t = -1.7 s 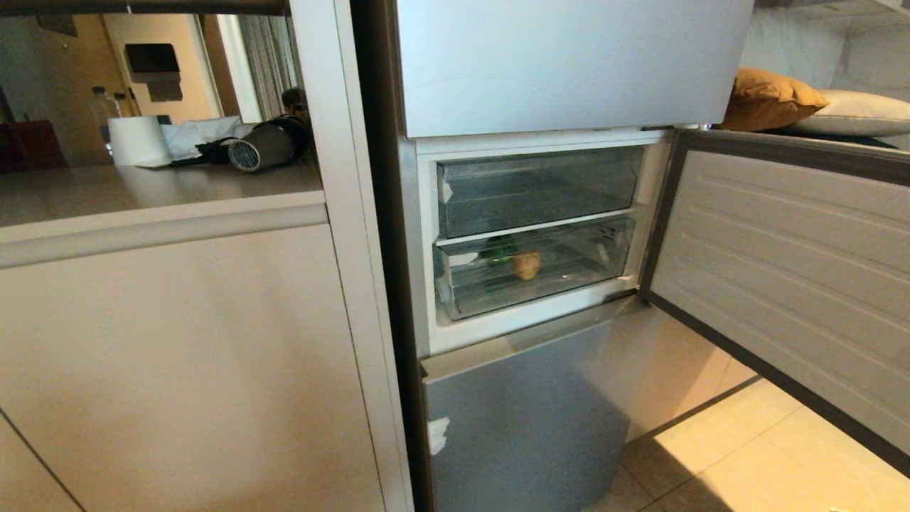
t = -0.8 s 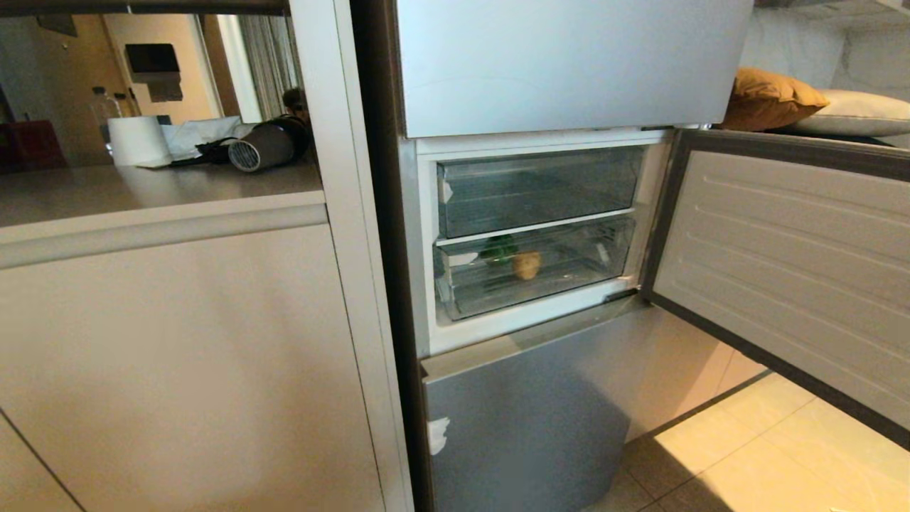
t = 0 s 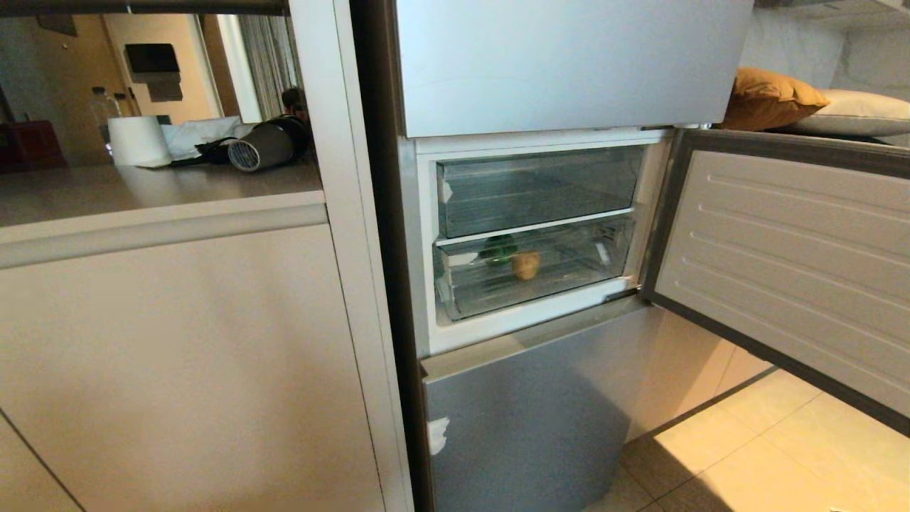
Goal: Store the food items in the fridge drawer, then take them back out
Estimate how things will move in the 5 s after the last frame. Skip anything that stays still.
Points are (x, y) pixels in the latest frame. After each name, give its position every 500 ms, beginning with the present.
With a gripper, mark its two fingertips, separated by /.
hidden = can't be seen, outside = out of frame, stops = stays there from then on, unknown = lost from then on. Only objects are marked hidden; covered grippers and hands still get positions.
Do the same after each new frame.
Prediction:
clear plastic fridge drawer: (533, 266) (533, 266) (533, 266) (533, 266) (533, 266) (534, 268) (537, 277) (542, 287) stops
green bell pepper: (498, 252) (498, 252) (498, 252) (498, 252) (498, 252) (498, 254) (500, 262) (503, 272) stops
yellow-brown potato: (526, 266) (526, 266) (526, 266) (526, 266) (526, 266) (527, 268) (529, 276) (533, 286) stops

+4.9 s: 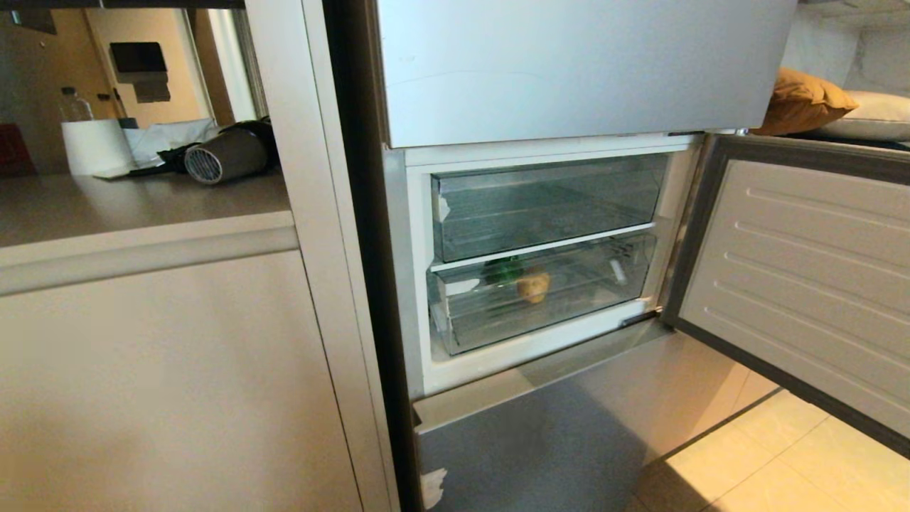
robot's right gripper: outside (836, 447)/(838, 446) (644, 361)/(648, 359) (527, 346)/(561, 329) (471, 329)/(518, 306) (449, 313)/(503, 293) (445, 306)/(501, 288) (441, 302)/(498, 286) (443, 298)/(501, 283) (435, 297)/(495, 282) (434, 297)/(490, 283)

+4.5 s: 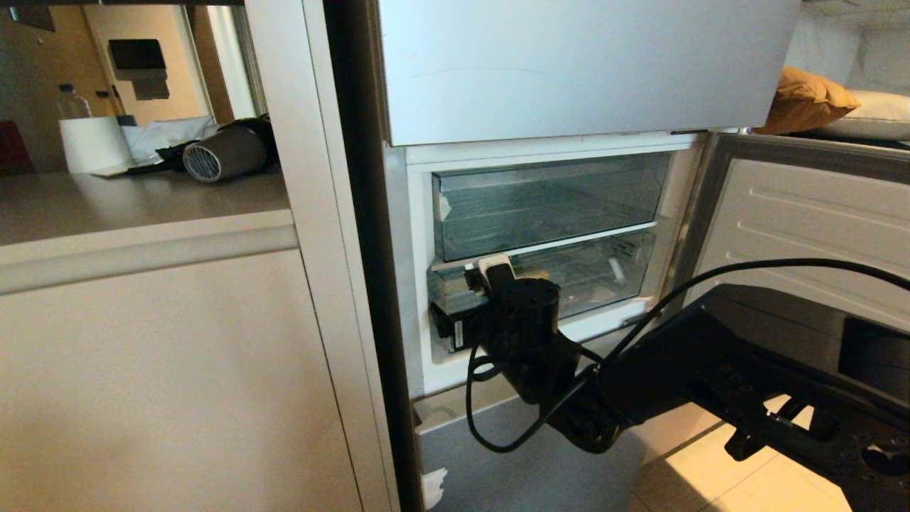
clear plastic fridge drawer: (542, 287) (542, 287) (543, 288) (544, 290) (546, 291) (553, 297) (562, 304) stops
green bell pepper: (503, 272) (503, 272) (505, 272) (507, 273) (510, 274) (518, 280) (529, 289) stops
yellow-brown potato: (533, 286) (533, 286) (535, 287) (539, 288) (543, 290) (554, 297) (567, 306) stops
robot's right gripper: (436, 297)/(495, 282) (432, 297)/(491, 283) (453, 294)/(471, 290) (461, 293)/(463, 293) (460, 299)/(462, 298) (459, 314)/(461, 314) (469, 332)/(471, 331) (461, 342)/(492, 329) (463, 369)/(521, 341) (555, 339)/(574, 330) (841, 326)/(843, 325)

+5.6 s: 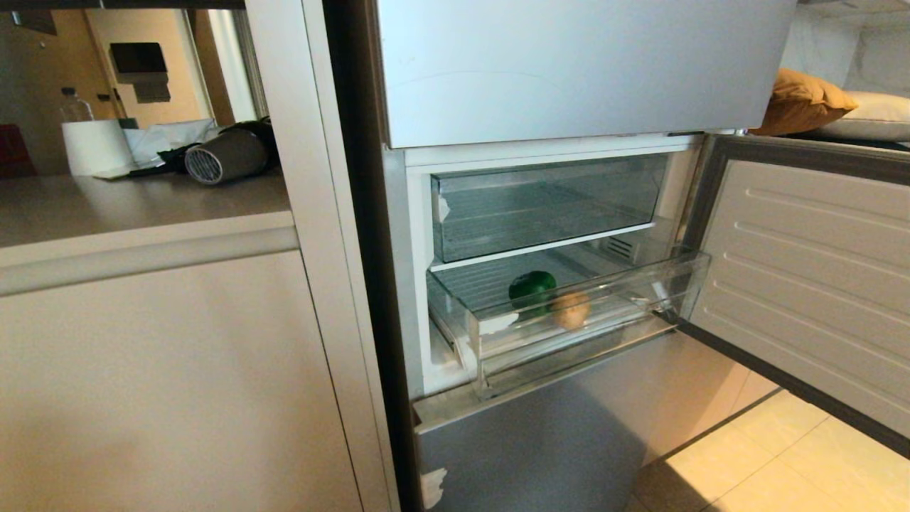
clear plastic fridge drawer: (564, 307) (561, 323) (558, 340) (555, 356) (553, 370) (550, 383) stops
green bell pepper: (533, 292) (532, 307) (530, 322) (529, 337) (527, 349) (526, 361) stops
yellow-brown potato: (572, 310) (569, 325) (567, 341) (564, 355) (562, 368) (560, 380) stops
fridge door with white ribbed lining: (810, 276) (809, 300) (807, 325) (806, 347) (803, 363) (801, 377) stops
robot's right gripper: outside outside outside outside outside outside outside outside outside outside (832, 424)/(833, 424)

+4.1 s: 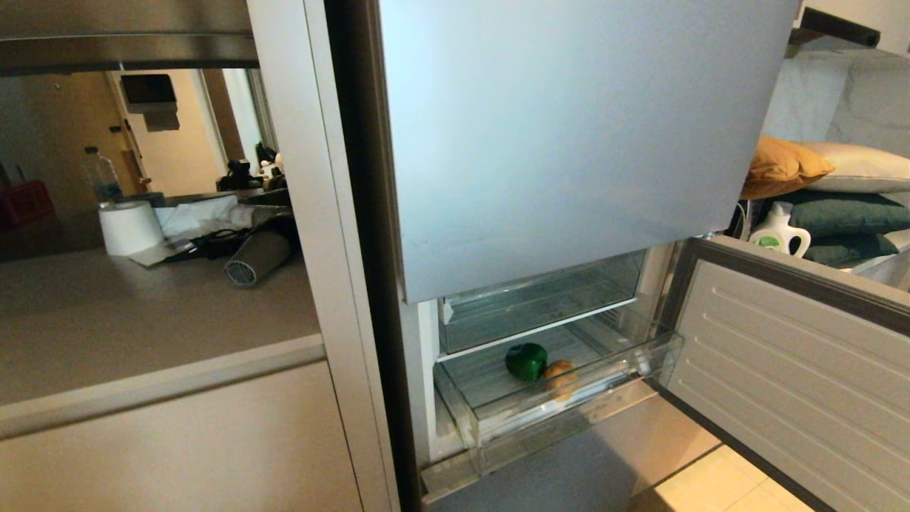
robot's right gripper: outside outside (805, 416)/(806, 415) (662, 376)/(663, 375) (618, 362)/(619, 361) (603, 351)/(604, 351) (606, 351)/(607, 351) (609, 346)/(610, 346) (610, 346)/(611, 345) (596, 338)/(597, 338) (599, 355)/(600, 354)

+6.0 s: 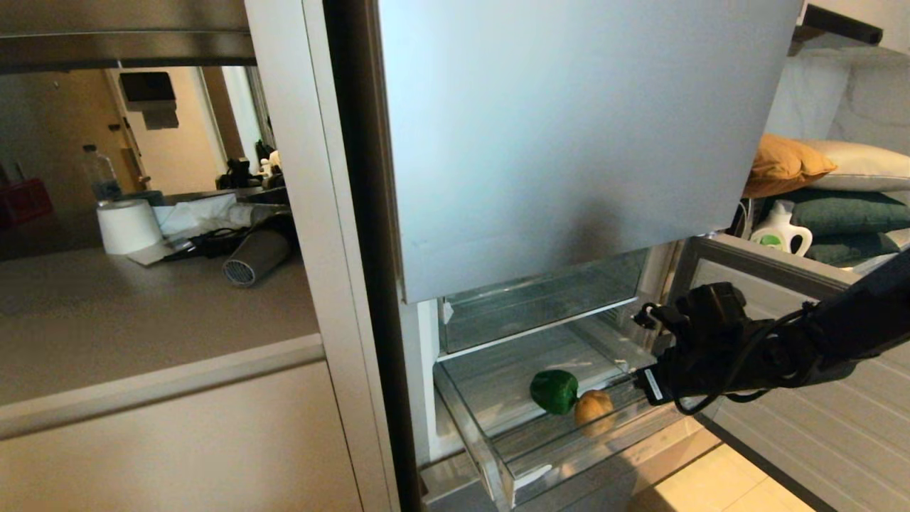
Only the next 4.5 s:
clear plastic fridge drawer: (572, 407) (575, 410) (581, 415) (582, 416) stops
green bell pepper: (555, 391) (558, 396) (564, 403) (565, 405) stops
yellow-brown potato: (594, 414) (599, 419) (606, 427) (608, 429) (614, 434) stops
robot's right gripper: (639, 375)/(640, 375) (637, 380)/(638, 380) (648, 391)/(649, 391) (645, 386)/(646, 385) (656, 407)/(657, 407) (668, 417)/(669, 416) (658, 377)/(659, 377) (735, 365)/(736, 365) outside outside

